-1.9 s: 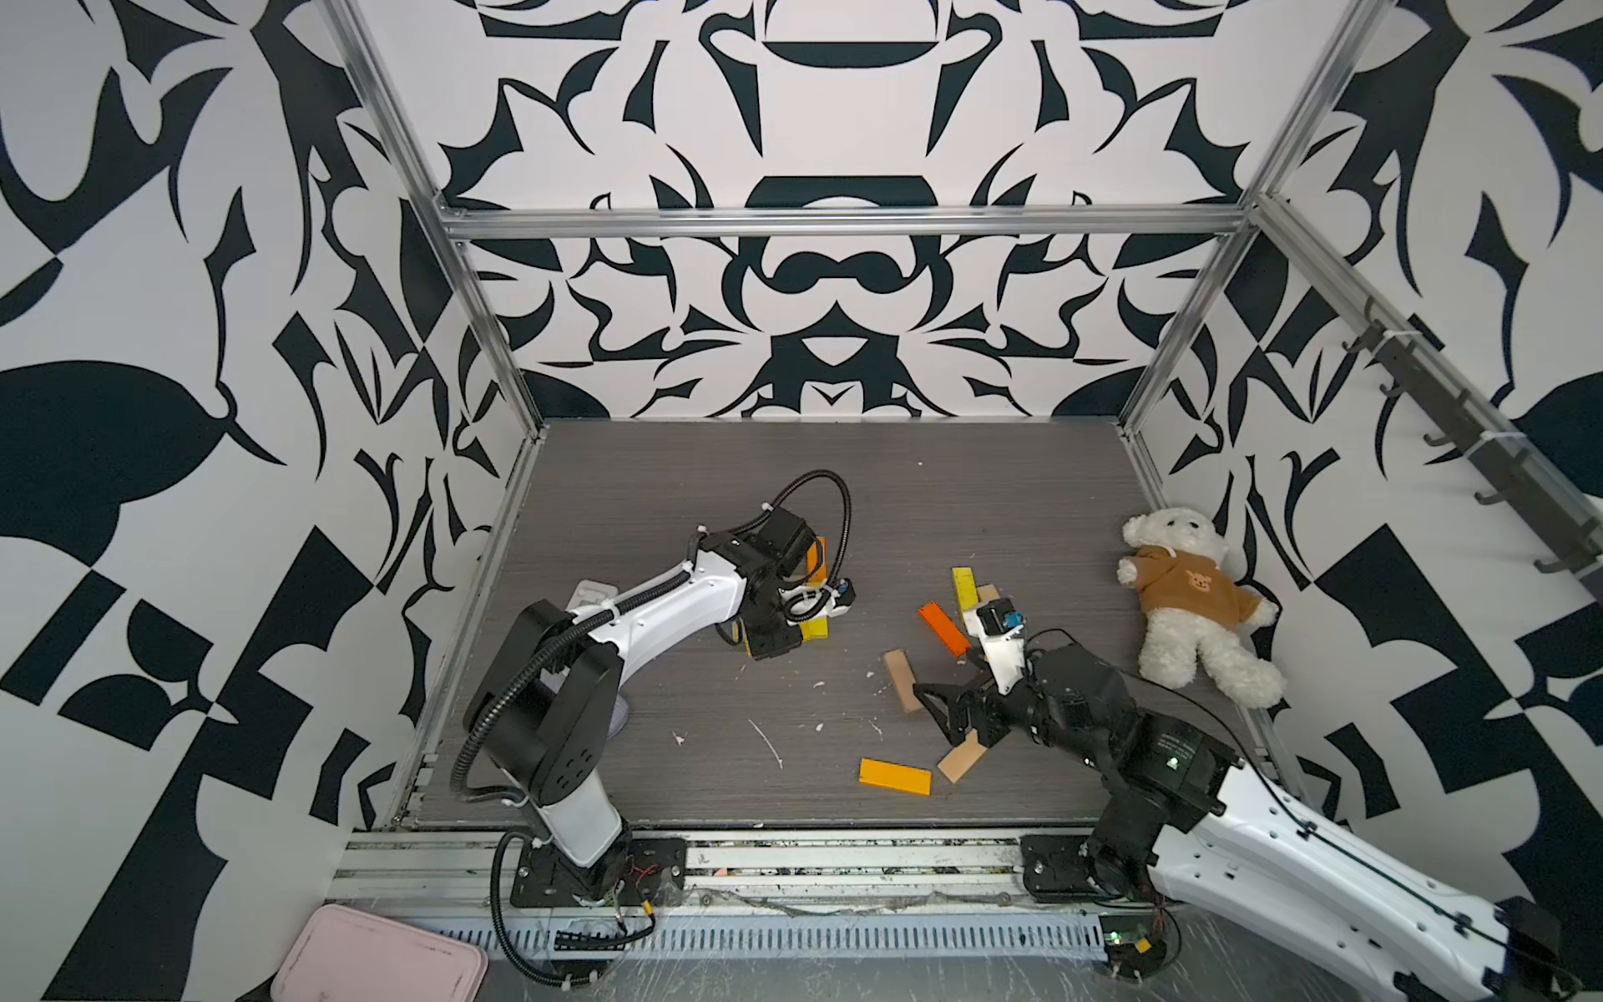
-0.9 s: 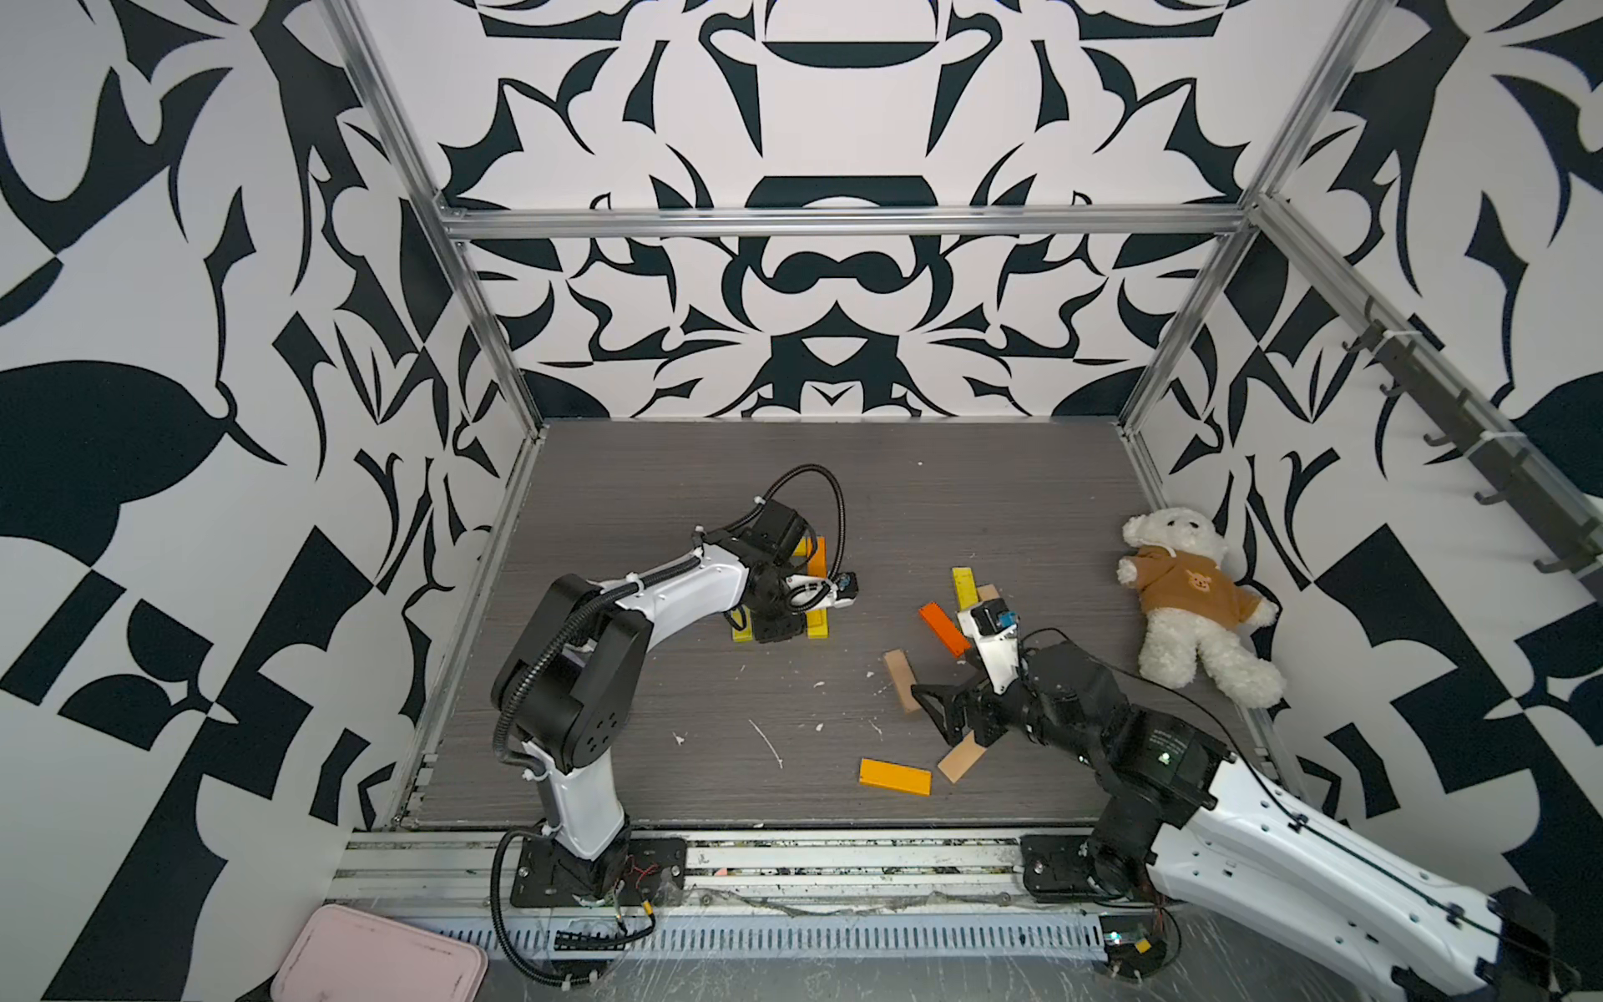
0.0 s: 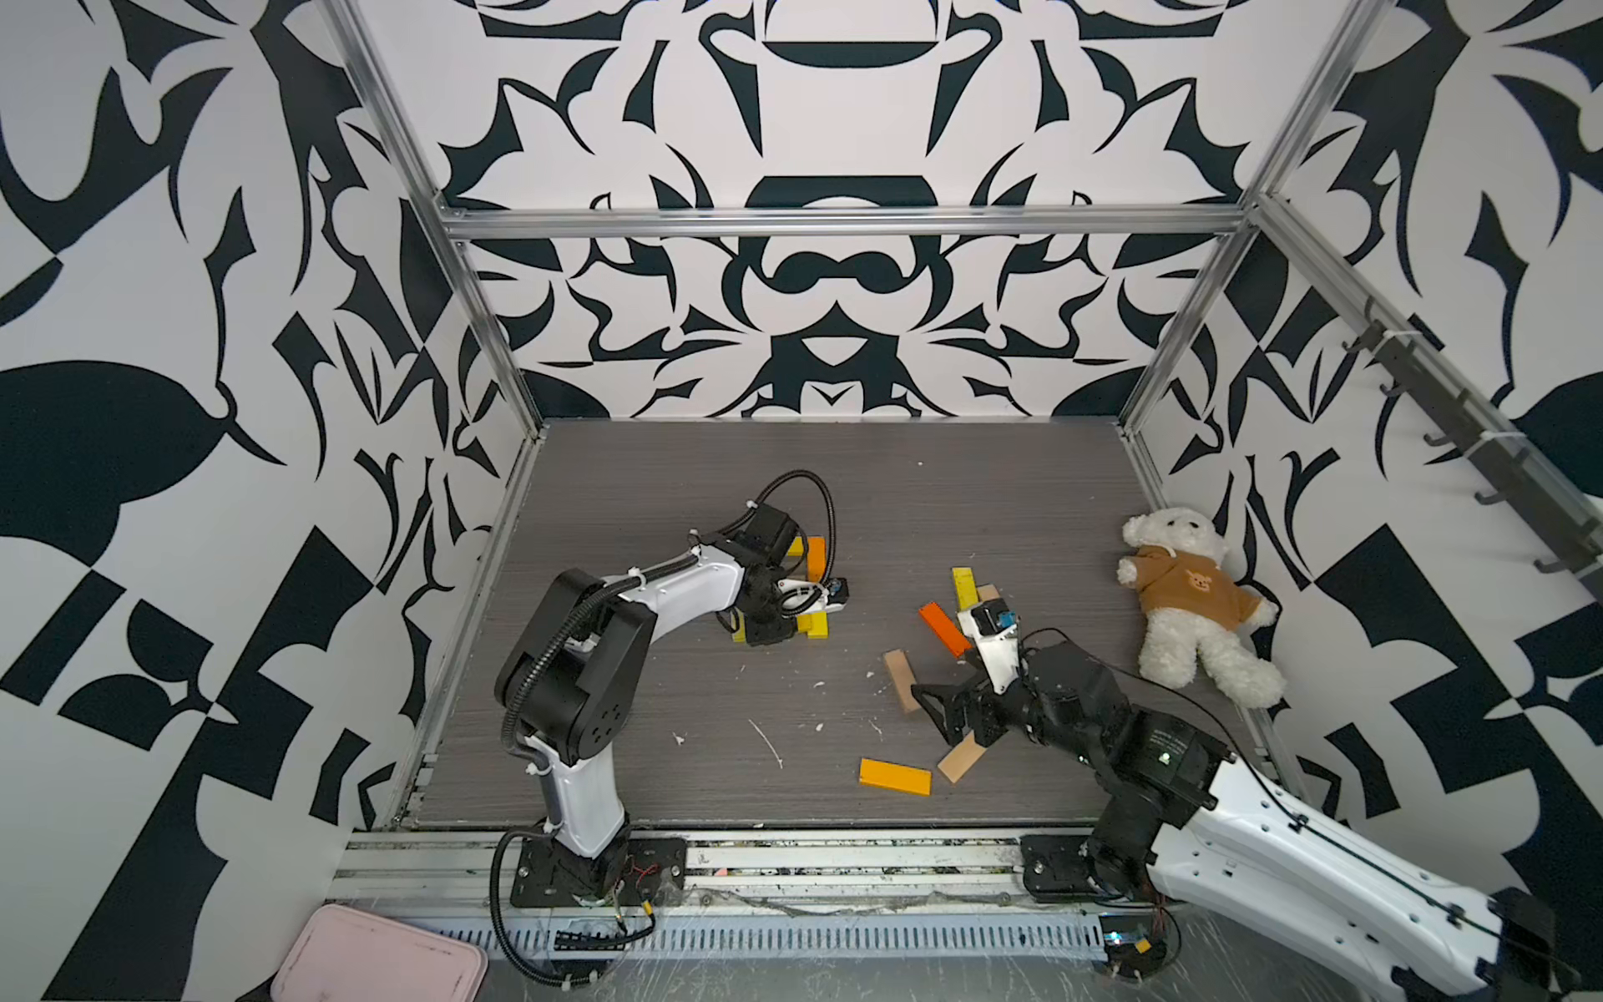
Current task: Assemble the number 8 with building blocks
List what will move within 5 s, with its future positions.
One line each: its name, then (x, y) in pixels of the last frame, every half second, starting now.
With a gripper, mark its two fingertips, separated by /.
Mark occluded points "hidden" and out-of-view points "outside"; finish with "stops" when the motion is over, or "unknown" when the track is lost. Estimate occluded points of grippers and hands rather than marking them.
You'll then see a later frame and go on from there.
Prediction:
plain wooden block: (902, 681) (902, 681) (902, 681) (902, 681) (902, 681) (902, 681) (902, 679) (895, 655) (878, 598) (869, 575) (867, 564)
left gripper: (772, 641)/(772, 616) (769, 641)/(769, 616) (769, 641)/(769, 616) (777, 631)/(801, 606) (786, 620)/(811, 583) (777, 648)/(817, 601) (766, 663)/(815, 611) (755, 677)/(811, 625) (747, 696)/(812, 646) stops
right gripper: (912, 686)/(952, 741) (912, 686)/(952, 741) (912, 686)/(952, 741) (900, 682)/(934, 734) (890, 628)/(911, 674) (899, 643)/(913, 684) (893, 668)/(916, 686) (879, 665)/(910, 662) (863, 605)/(893, 603) (854, 580)/(884, 580) (849, 565)/(878, 570)

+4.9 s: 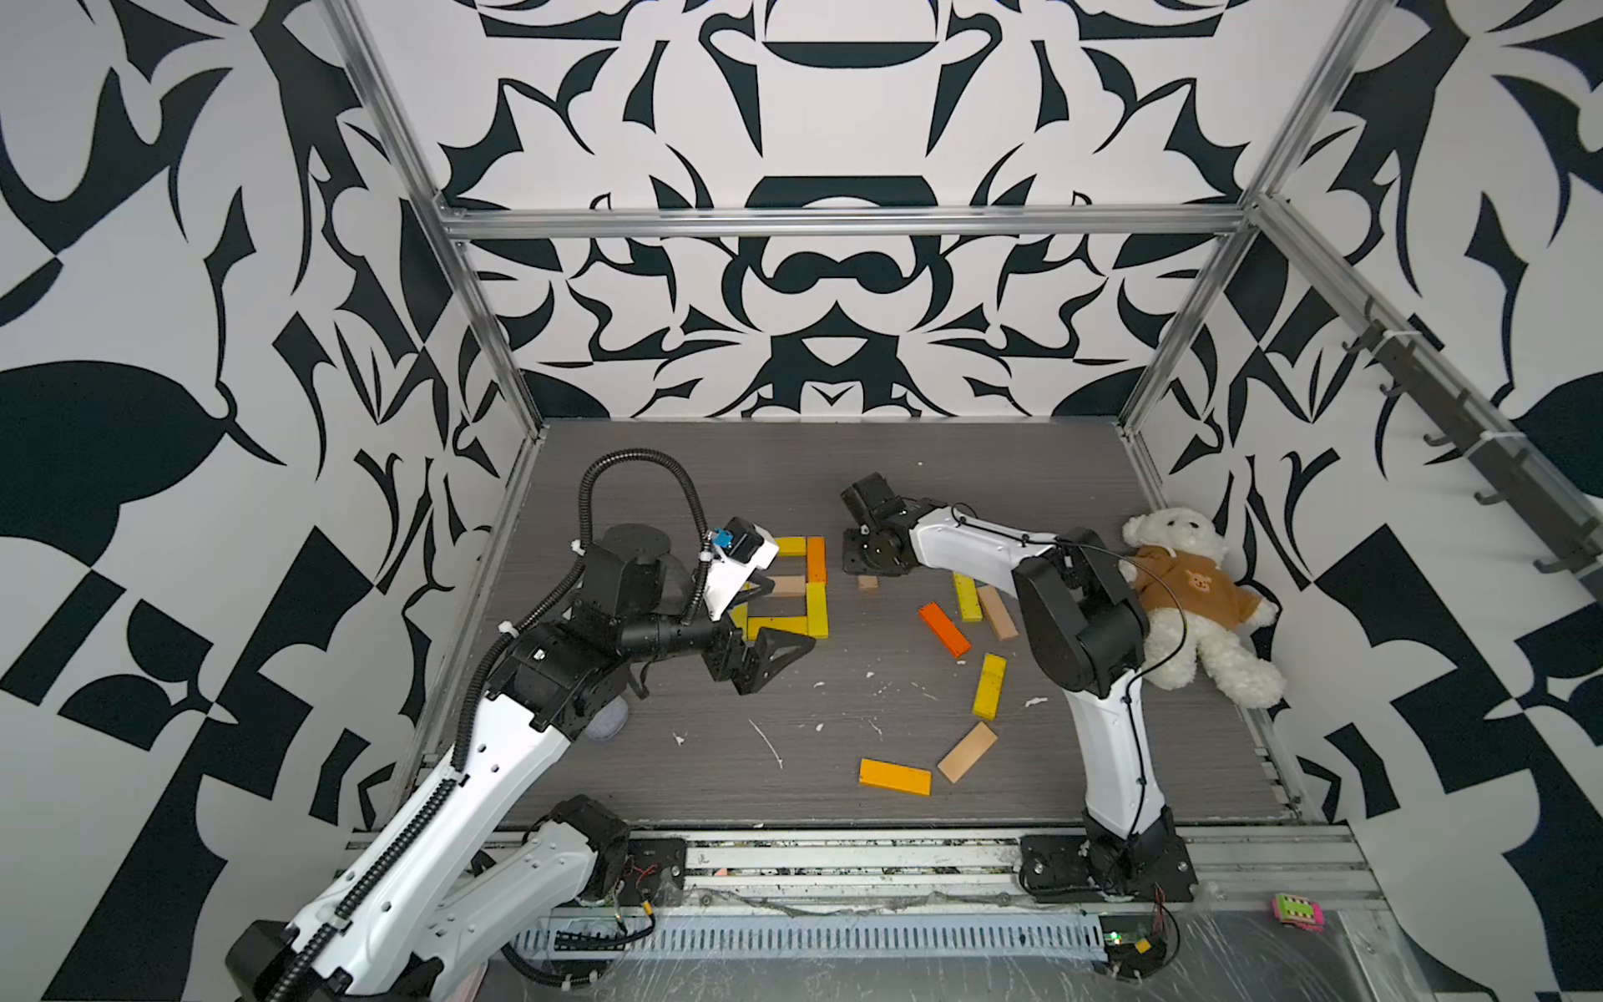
red-orange block: (944, 629) (944, 629) (944, 629) (944, 629) (944, 629) (944, 629) (944, 629) (944, 629) (940, 627) (923, 600) (909, 578)
left gripper: (749, 691)/(814, 644) (751, 689)/(817, 636) (789, 632)/(851, 586) (803, 610)/(864, 566) stops
right gripper: (849, 571)/(882, 571) (847, 526)/(852, 564) (879, 556)/(889, 594) (899, 575)/(912, 612) (911, 588)/(925, 621) (920, 612)/(940, 631) (927, 634)/(953, 635) (930, 641)/(956, 630) (928, 640)/(953, 623) (913, 613)/(938, 597) (899, 588)/(924, 573)

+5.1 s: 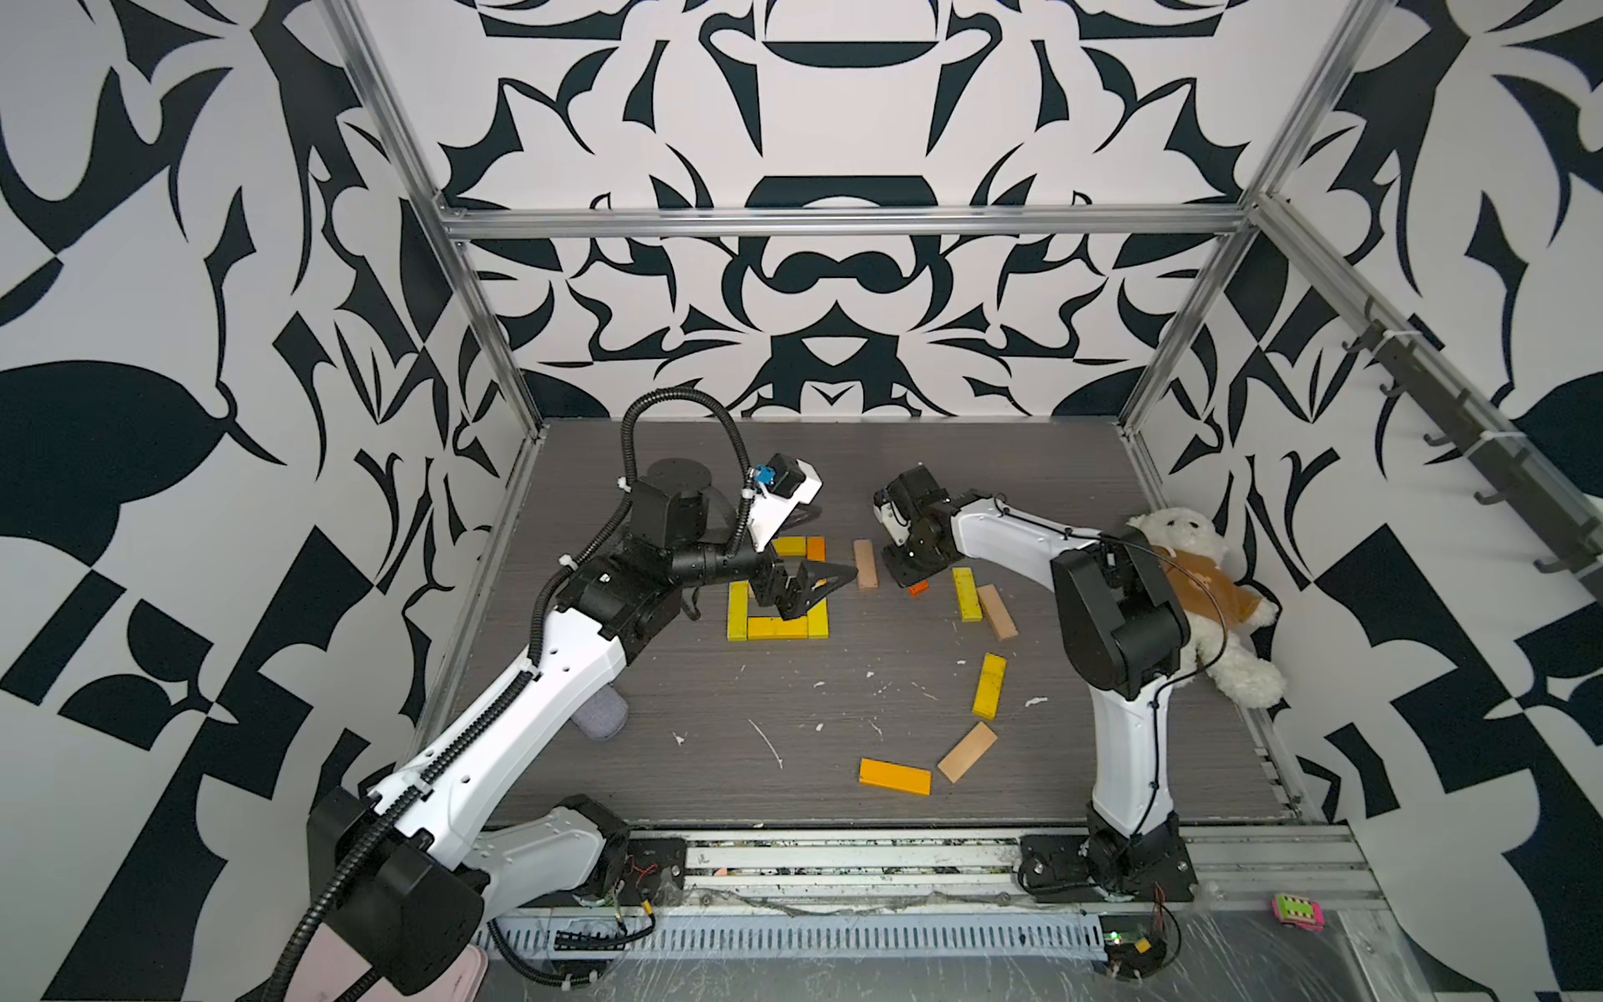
left gripper: (794, 616)/(857, 574) (794, 618)/(857, 574) (794, 619)/(857, 574) (794, 619)/(857, 574) (794, 619)/(857, 574) (794, 619)/(857, 574) (794, 619)/(857, 574) (794, 619)/(857, 574) (798, 616)/(859, 571) (811, 593)/(872, 548) (817, 573)/(878, 528)
right gripper: (897, 584)/(922, 569) (909, 586)/(924, 566) (919, 587)/(926, 562) (917, 580)/(920, 555) (914, 574)/(914, 549) (909, 571)/(909, 546) (909, 569)/(909, 541) (908, 565)/(908, 540) (912, 571)/(908, 542) (936, 592)/(927, 558) (955, 616)/(950, 581)

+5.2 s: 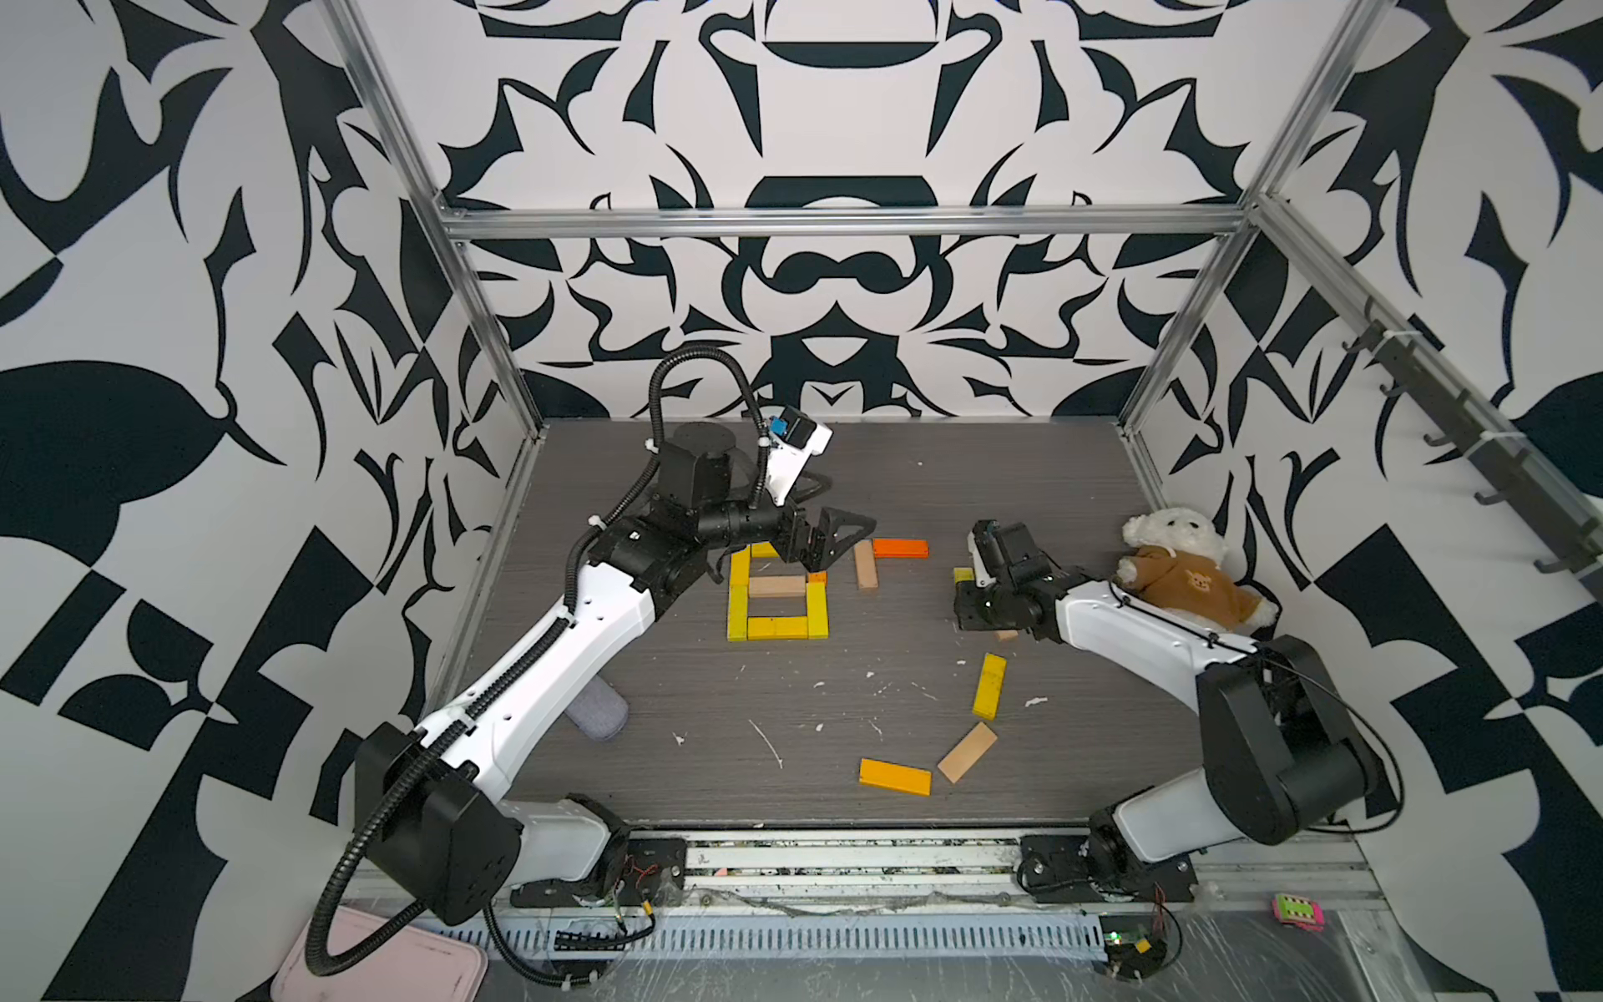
yellow block: (967, 594) (965, 594) (957, 595) (938, 600) (916, 607) (914, 609) (918, 605) (921, 602) stops
right gripper: (959, 626)/(957, 591) (955, 621)/(979, 615) (950, 620)/(975, 614) (937, 626)/(960, 616) (920, 635)/(941, 620) (927, 639)/(944, 619) (935, 626)/(946, 604) (939, 622)/(947, 599) (943, 621)/(948, 595) stops

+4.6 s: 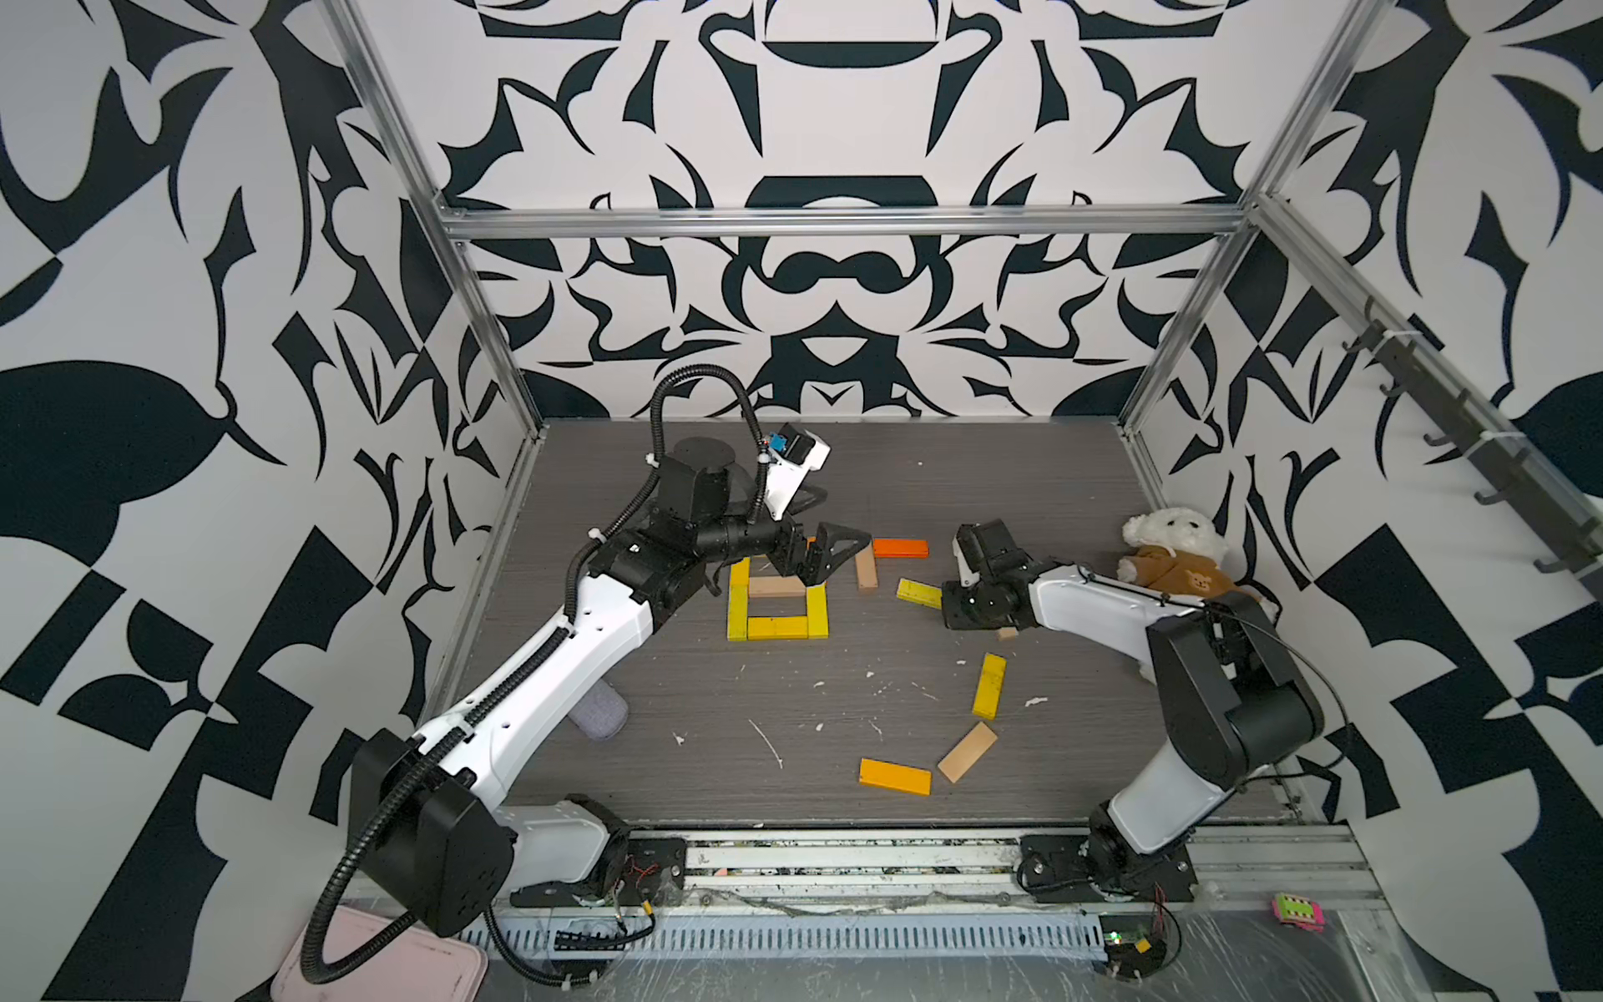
left gripper: (814, 584)/(872, 539) (814, 585)/(872, 540) (814, 586)/(872, 541) (814, 588)/(872, 541) (814, 589)/(872, 542) (814, 589)/(872, 544) (814, 589)/(872, 544) (815, 589)/(873, 544) (816, 589)/(874, 544) (831, 670)/(890, 633) (851, 789)/(912, 762)
right gripper: (947, 619)/(949, 591) (948, 609)/(951, 584) (949, 599)/(952, 576) (940, 597)/(943, 576) (933, 596)/(935, 576) (927, 596)/(929, 576) (922, 596)/(922, 576) (921, 594)/(922, 572) (920, 592)/(922, 568) (947, 615)/(941, 584) (987, 652)/(970, 615)

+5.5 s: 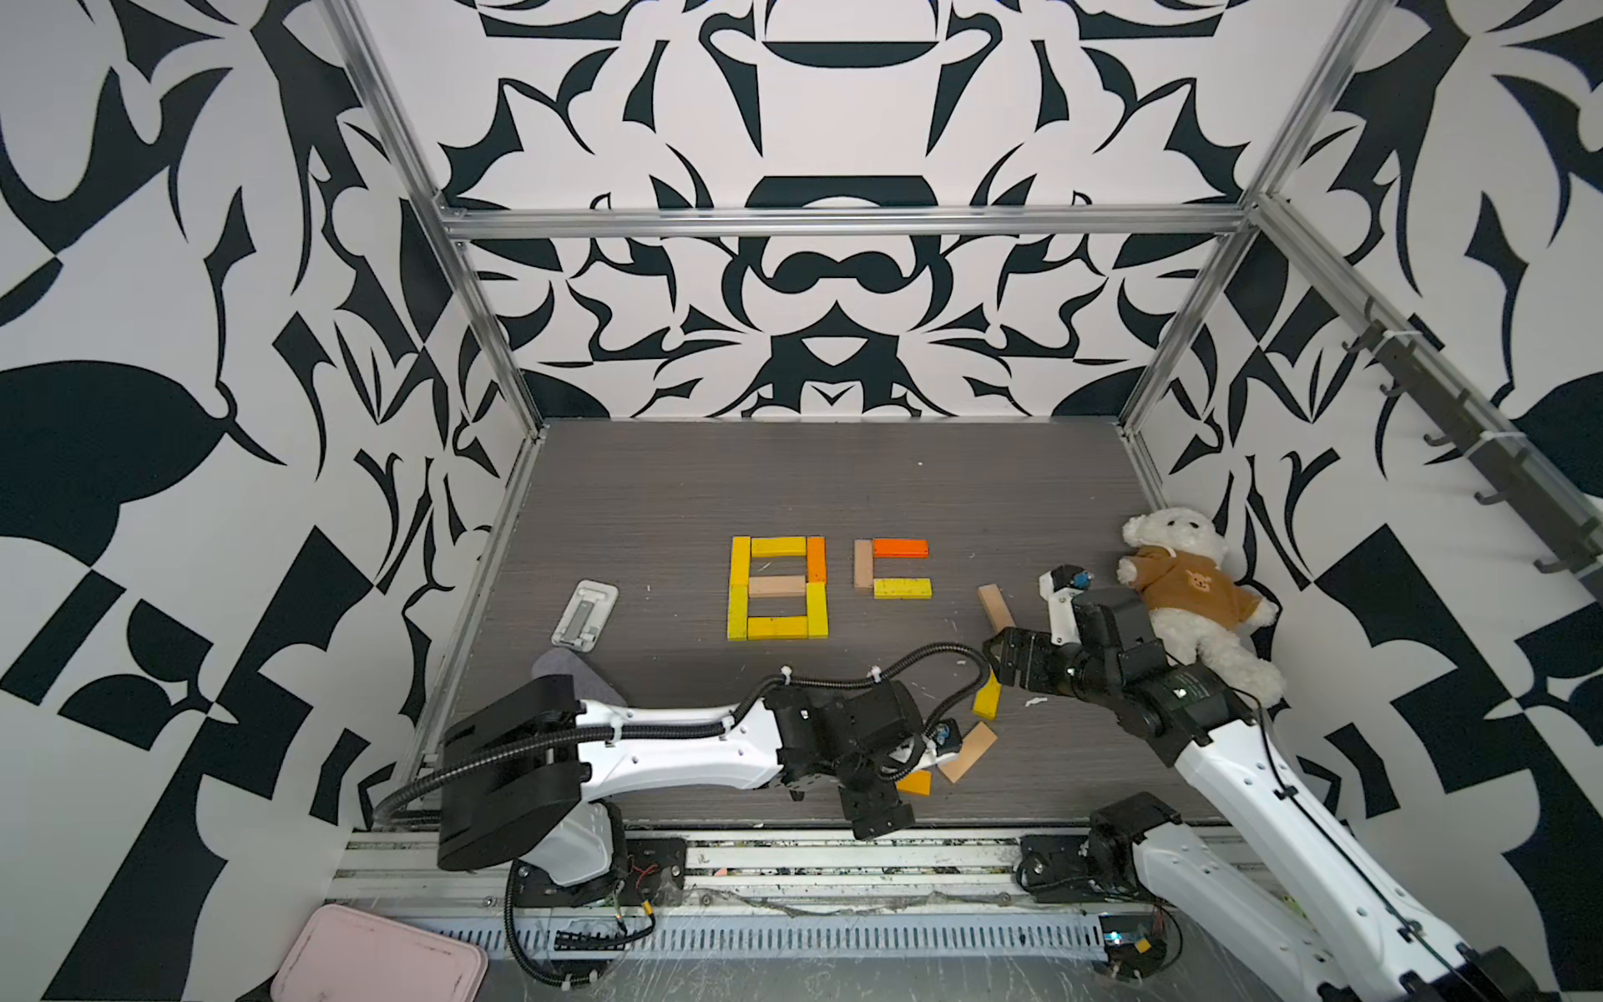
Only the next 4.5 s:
amber-orange block: (894, 777) (894, 777) (894, 777) (884, 764) (867, 744) hidden hidden hidden hidden hidden
left gripper: (862, 837)/(912, 817) (870, 817)/(904, 790) (879, 797)/(897, 764) (879, 783)/(882, 753) (879, 759)/(857, 734) (880, 740)/(856, 719) (881, 720)/(855, 703) (884, 690)/(855, 678) (886, 655)/(856, 649) (884, 645)/(854, 640)

